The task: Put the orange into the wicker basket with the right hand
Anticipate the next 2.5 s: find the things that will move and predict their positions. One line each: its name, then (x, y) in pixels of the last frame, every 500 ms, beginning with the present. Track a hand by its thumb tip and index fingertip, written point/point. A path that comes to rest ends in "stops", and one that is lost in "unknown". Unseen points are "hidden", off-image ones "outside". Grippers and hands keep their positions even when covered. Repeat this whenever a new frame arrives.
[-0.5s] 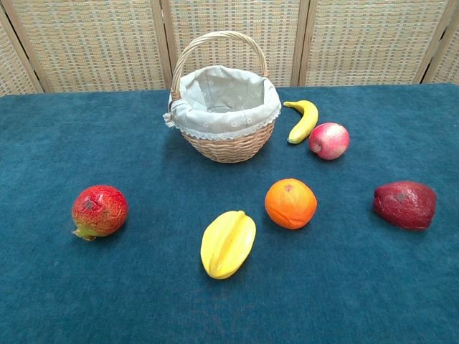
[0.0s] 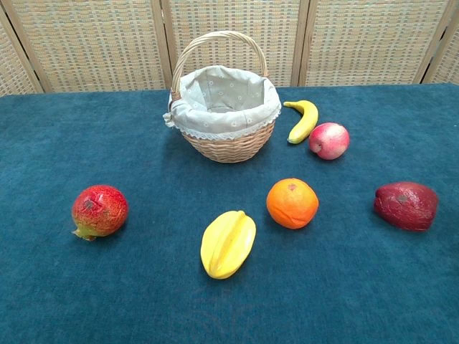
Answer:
orange: (292, 204) (292, 204) (294, 204) (277, 120) (251, 65) (237, 94)
right robot hand: outside (328, 236)/(266, 162) (315, 232)/(269, 180) (282, 147)/(253, 104) (251, 90)/(234, 45) (243, 88)/(228, 40)

